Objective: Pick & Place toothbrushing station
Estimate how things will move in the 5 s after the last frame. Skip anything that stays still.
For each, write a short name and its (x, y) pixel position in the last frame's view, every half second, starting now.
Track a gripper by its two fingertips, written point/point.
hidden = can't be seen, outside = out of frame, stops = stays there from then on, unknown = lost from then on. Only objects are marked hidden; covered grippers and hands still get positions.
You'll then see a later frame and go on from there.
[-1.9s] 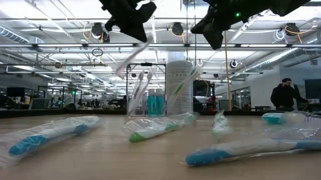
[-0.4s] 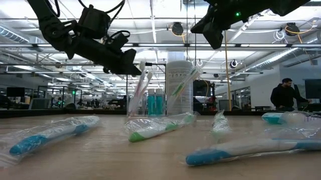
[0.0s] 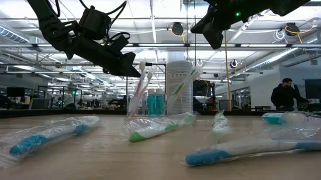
wrapped green toothbrush: (220, 125) (220, 125) (220, 125) (220, 125) (220, 125) (220, 125) (219, 125) (230, 126) (234, 126) (238, 127) (243, 127)
wrapped blue toothbrush: (257, 149) (257, 149) (257, 149) (257, 149) (257, 149) (257, 149) (257, 149) (257, 149) (259, 152) (261, 154) (263, 156)
robot's left gripper: (140, 75)/(141, 75) (136, 75)/(140, 74) (134, 52)/(140, 49) (142, 45)/(144, 40) (141, 49)/(143, 44) (140, 50)/(143, 45) stops
robot's right gripper: (193, 31)/(193, 31) (193, 31)/(193, 31) (180, 18)/(180, 17) (176, 10)/(176, 9) (206, 81)/(201, 84) (221, 104)/(224, 111) (218, 107)/(221, 114) (206, 115)/(209, 120) (203, 105)/(206, 111) (193, 112)/(195, 119) (194, 121)/(194, 122)

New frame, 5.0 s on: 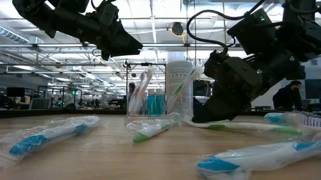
wrapped green toothbrush: (243, 127) (202, 80) (182, 60) (175, 60) (172, 82) (171, 86) (169, 87) (167, 88) stops
robot's left gripper: (140, 52)/(142, 46) (140, 52)/(142, 47) (140, 52)/(142, 47) (140, 52)/(142, 47) (139, 54)/(141, 49) (138, 58)/(140, 53) (137, 59)/(139, 54) (137, 59)/(139, 54) (137, 60)/(139, 54) (128, 48)/(126, 35) (45, 113)/(54, 98)
robot's right gripper: (194, 121)/(194, 122) (179, 72)/(179, 72) (183, 19)/(183, 19) (179, 43)/(179, 43) (175, 62)/(175, 62) (174, 68)/(175, 68) (174, 71)/(176, 68) (177, 45)/(180, 44) (170, 30)/(172, 31) (176, 27)/(176, 29) (179, 23)/(179, 25)

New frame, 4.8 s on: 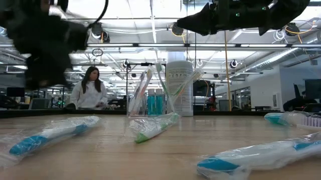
wrapped blue toothbrush: (53, 135) (54, 135) (55, 134) (55, 134) (108, 108) (126, 69) (133, 60) (138, 85) (136, 90) stops
robot's left gripper: (75, 84)/(76, 67) (72, 115)/(82, 99) (88, 130)/(98, 116) (94, 130)/(97, 124) (125, 94)/(126, 94) (137, 32)/(137, 32) (136, 49)/(136, 49) (139, 84)/(139, 84) (137, 86)/(139, 86) (134, 59)/(138, 57) (136, 56)/(139, 53)
robot's right gripper: (179, 23)/(179, 25) (179, 23)/(179, 25) (179, 23)/(179, 25) (179, 24)/(179, 26) (179, 27)/(179, 30) (179, 28)/(179, 31) (179, 26)/(179, 29) (179, 27)/(179, 29) (179, 27)/(179, 30) (181, 33)/(181, 35) (190, 22)/(184, 29)

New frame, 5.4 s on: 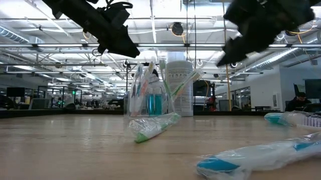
wrapped purple toothbrush: (307, 121) (307, 122) (307, 123) (307, 123) (307, 123) (296, 106) (255, 65) (224, 38) (200, 33) (181, 39) (174, 52)
robot's left gripper: (136, 56)/(139, 54) (136, 56)/(139, 53) (136, 56)/(139, 53) (136, 56)/(139, 53) (137, 55)/(140, 53) (137, 55)/(140, 53) (138, 53)/(141, 50) (139, 52)/(142, 49) (139, 52)/(142, 49) (139, 52)/(142, 50) (140, 49)/(144, 46)
robot's right gripper: (221, 56)/(215, 62) outside outside outside outside (317, 118)/(317, 118) (241, 55)/(241, 55) (206, 12)/(206, 12) (193, 20)/(193, 20) (174, 28)/(174, 28) (173, 40)/(173, 40)

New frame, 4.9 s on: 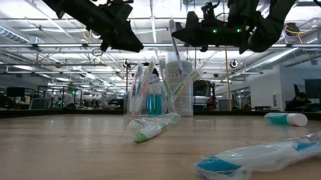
wrapped orange toothbrush: (143, 89) (143, 89) (143, 89) (147, 88) (151, 88) stops
wrapped green toothbrush: (168, 87) (168, 87) (168, 87) (175, 88) (183, 88) (187, 89) (189, 89) stops
wrapped blue toothbrush: (135, 89) (135, 89) (135, 89) (138, 89) (142, 88) (144, 88) (145, 88) stops
wrapped purple toothbrush: (176, 47) (169, 68) (169, 69) (172, 76) (174, 83) (177, 86) (178, 86) stops
clear plastic organizer: (153, 105) (153, 105) (153, 105) (157, 104) (161, 104) stops
robot's left gripper: (140, 50)/(143, 48) (140, 49)/(144, 46) (140, 49)/(144, 46) (141, 49)/(144, 46) (141, 49)/(144, 46) (141, 49)/(144, 46) (140, 49)/(144, 46) (140, 49)/(143, 46) (142, 48)/(145, 45) (141, 54)/(143, 48) (146, 94)/(150, 88)
robot's right gripper: (175, 36)/(175, 36) (166, 54)/(166, 54) (167, 53)/(167, 53) (169, 61)/(169, 61) (167, 77)/(167, 77) (172, 74)/(173, 74) (175, 73)/(176, 72) (180, 77)/(183, 76) (186, 56)/(192, 55) (204, 55)/(205, 55) (209, 64)/(210, 64)

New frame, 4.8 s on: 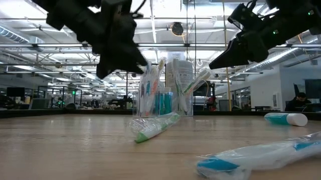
wrapped green toothbrush: (154, 127) (156, 127) (159, 127) (159, 127) (159, 128) (159, 128) (157, 114) (153, 58) (149, 53) (148, 82) (149, 85)
robot's left gripper: (143, 70)/(146, 63) (154, 123)/(160, 117) (173, 108)/(180, 100) (172, 107)/(179, 99) (169, 115)/(177, 108) (167, 129)/(175, 124) (169, 125)/(169, 125) (160, 42)/(160, 42) (148, 47)/(148, 47) (148, 73)/(149, 73) (150, 77)/(152, 78)
robot's right gripper: (210, 65)/(210, 64) (211, 64)/(212, 66) (218, 72)/(218, 73) (218, 71)/(218, 73) (218, 73)/(219, 74) (219, 75)/(219, 76) (219, 75)/(219, 76) (220, 76)/(220, 77) stops

